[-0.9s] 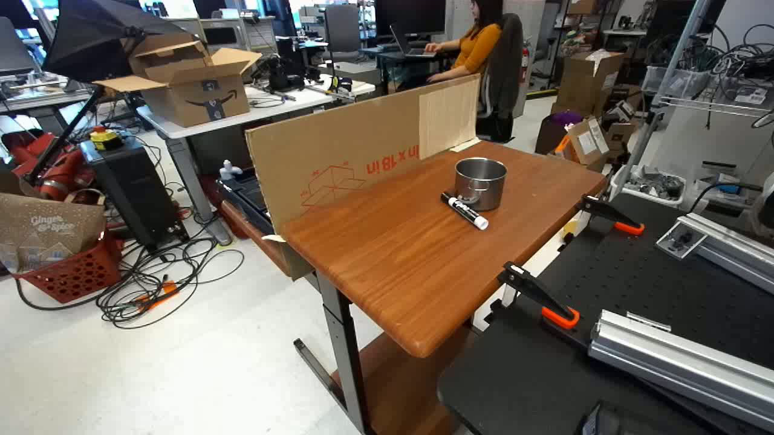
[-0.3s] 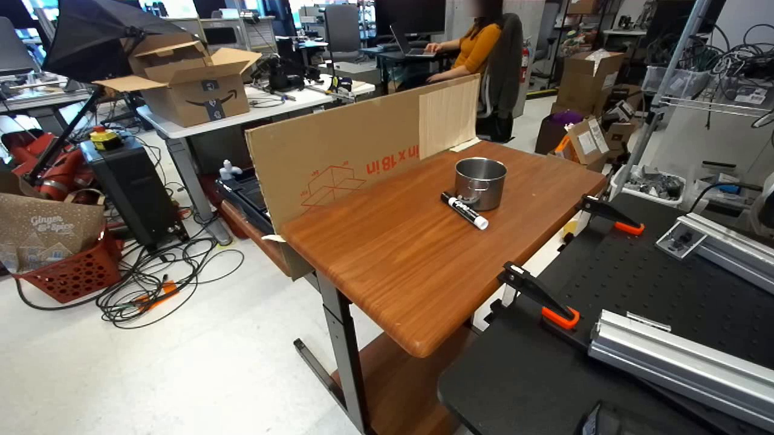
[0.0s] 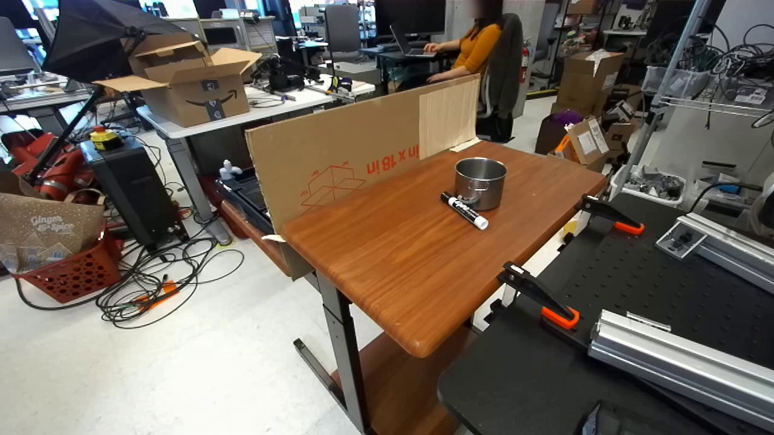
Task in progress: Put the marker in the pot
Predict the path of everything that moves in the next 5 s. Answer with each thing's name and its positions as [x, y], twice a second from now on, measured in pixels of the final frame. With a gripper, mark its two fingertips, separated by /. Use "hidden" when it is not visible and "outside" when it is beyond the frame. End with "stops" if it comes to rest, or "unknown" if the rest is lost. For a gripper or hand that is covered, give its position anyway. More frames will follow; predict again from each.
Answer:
gripper: [636, 8]/[633, 4] [608, 60]/[595, 60] [588, 119]/[565, 126] [560, 159]/[529, 172] [532, 182]/[498, 196] [518, 203]/[484, 223] [508, 207]/[474, 229] [498, 214]/[473, 232] [491, 221]/[482, 228] stops

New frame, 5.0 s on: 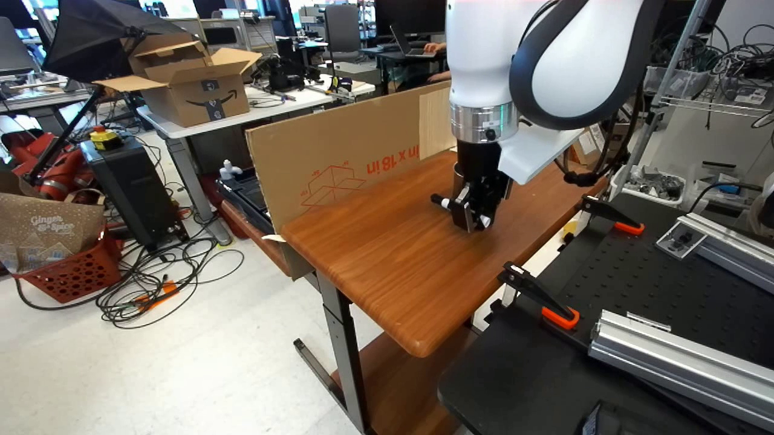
black and white marker: [461, 210] [465, 198] [482, 172] [500, 145] [515, 123] [517, 133] [518, 142] [510, 151] [503, 159] [495, 165] [487, 177]
gripper: [488, 223]/[479, 231] [491, 214]/[483, 221] [492, 194]/[484, 201] [508, 163]/[500, 168] [557, 135]/[549, 138] [574, 134]/[565, 136] [553, 147]/[543, 150] [544, 156]/[535, 158] [535, 161]/[525, 163] [523, 165]/[514, 167] [521, 165]/[502, 171]

